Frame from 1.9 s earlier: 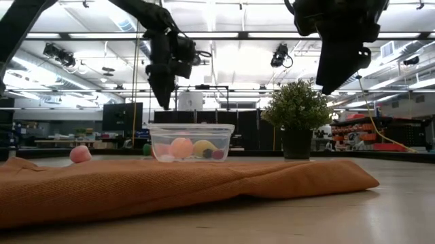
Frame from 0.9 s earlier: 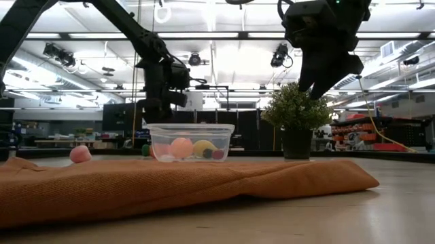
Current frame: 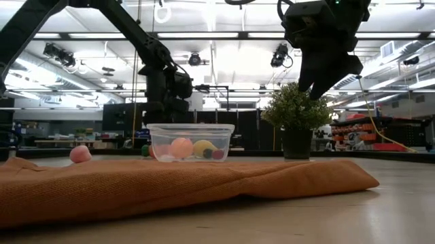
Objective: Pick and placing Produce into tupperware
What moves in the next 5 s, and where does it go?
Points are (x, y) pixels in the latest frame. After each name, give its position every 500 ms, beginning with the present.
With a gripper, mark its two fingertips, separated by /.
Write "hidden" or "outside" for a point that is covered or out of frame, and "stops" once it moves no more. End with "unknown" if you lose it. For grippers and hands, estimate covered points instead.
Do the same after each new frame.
orange toy carrot: (158, 150) (156, 150) (155, 150) (159, 142) (170, 123) (181, 107) (189, 102) (197, 98) (184, 123) (185, 139) (189, 139)
robot's left gripper: (163, 147)/(157, 144) (162, 152)/(156, 150) (161, 154)/(157, 153) (156, 152)/(153, 151) (168, 129)/(167, 127) (184, 110)/(183, 107) (192, 106)/(190, 102) (200, 103)/(199, 99) (188, 128)/(186, 125) (188, 143)/(188, 141) (193, 142)/(193, 140)
robot's right gripper: (301, 92)/(310, 99) (299, 91)/(307, 98) (299, 91)/(307, 98) (299, 91)/(307, 98) (299, 91)/(307, 98) (302, 93)/(310, 99) (314, 86)/(321, 91) (324, 65)/(331, 71) stops

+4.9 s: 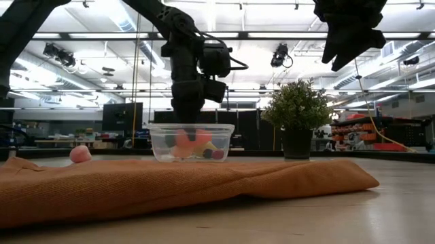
orange toy carrot: (189, 138) (190, 142) (190, 145) (189, 148) stops
robot's left gripper: (192, 142)/(192, 140) (193, 147)/(193, 145) (192, 150)/(191, 148) (193, 145)/(191, 143) (189, 120)/(186, 116) (164, 109)/(161, 105) (180, 69)/(181, 61) (108, 107)/(105, 103) (85, 128)/(77, 127) (87, 132)/(80, 129) (78, 143)/(87, 143)
robot's right gripper: (324, 64)/(331, 70) (324, 64)/(331, 69) (323, 63)/(330, 69) (323, 63)/(331, 69) (323, 63)/(330, 69) (323, 63)/(330, 69) (323, 63)/(329, 69) (323, 63)/(329, 68) (318, 59)/(324, 66) (316, 58)/(322, 65) (312, 58)/(319, 64)

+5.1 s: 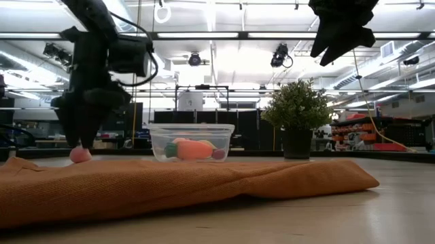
small pink toy fruit: (80, 155) (80, 155) (80, 155) (81, 152) (91, 142) (100, 131) (113, 121) (138, 115) (164, 109) (185, 115) (199, 121)
robot's left gripper: (74, 145)/(87, 147) (85, 150)/(101, 149) (82, 150)/(96, 150) (79, 156)/(92, 157) (81, 157)/(89, 157) (82, 156)/(89, 155) (113, 117)/(119, 114) (155, 93)/(162, 88) (162, 112)/(169, 109) (187, 105)/(193, 101) (195, 127)/(201, 125)

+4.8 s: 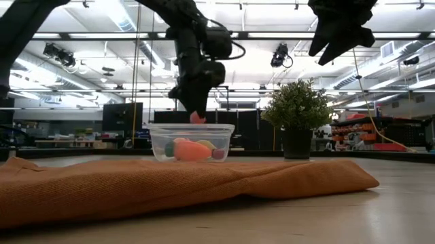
small pink toy fruit: (198, 119) (200, 124) (201, 130) (203, 136) (202, 143) hidden hidden hidden hidden hidden hidden
robot's left gripper: (195, 119)/(201, 116) (199, 132)/(205, 131) (201, 135)/(207, 135) (200, 135)/(206, 135) (198, 143)/(204, 143) (195, 152)/(201, 152) (195, 151)/(203, 152) (200, 128)/(209, 126) (222, 71)/(228, 65) (231, 10)/(233, 3) outside
robot's right gripper: (311, 56)/(318, 63) (310, 56)/(318, 63) (310, 56)/(318, 63) (310, 56)/(318, 63) (310, 56)/(317, 63) (310, 56)/(317, 63) (310, 56)/(317, 63) (310, 56)/(317, 63) (322, 50)/(328, 57) outside/(343, 14) (352, 3)/(351, 4)

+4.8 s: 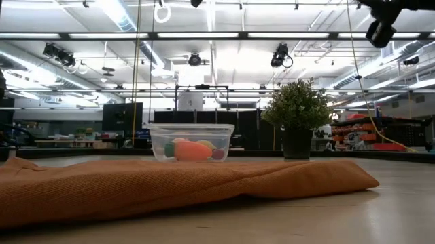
robot's left gripper: outside outside outside outside outside outside outside outside outside outside (131, 6)/(131, 6)
robot's right gripper: outside (346, 26)/(346, 26) (341, 28)/(341, 28) (350, 9)/(350, 9) (342, 60)/(342, 60) stops

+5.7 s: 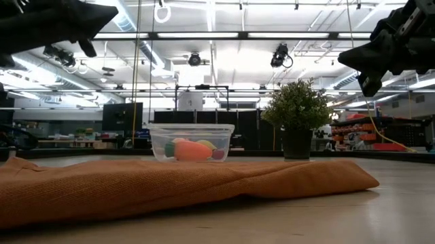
robot's left gripper: (118, 10)/(118, 10) (116, 10)/(116, 10) (106, 9)/(106, 9) (111, 39)/(111, 39) (106, 45)/(106, 45) (107, 59)/(107, 58) (108, 55)/(107, 54) (108, 41)/(107, 40) (108, 40)/(108, 40) (105, 36)/(104, 35) (105, 36)/(103, 35)
robot's right gripper: (340, 57)/(340, 57) (340, 58)/(340, 58) (340, 57)/(340, 58) (340, 57)/(340, 57) (340, 58)/(340, 58) (340, 58)/(340, 58) (340, 58)/(340, 58) (344, 50)/(344, 50) (345, 52)/(345, 52) (345, 48)/(345, 48) (346, 47)/(346, 47)

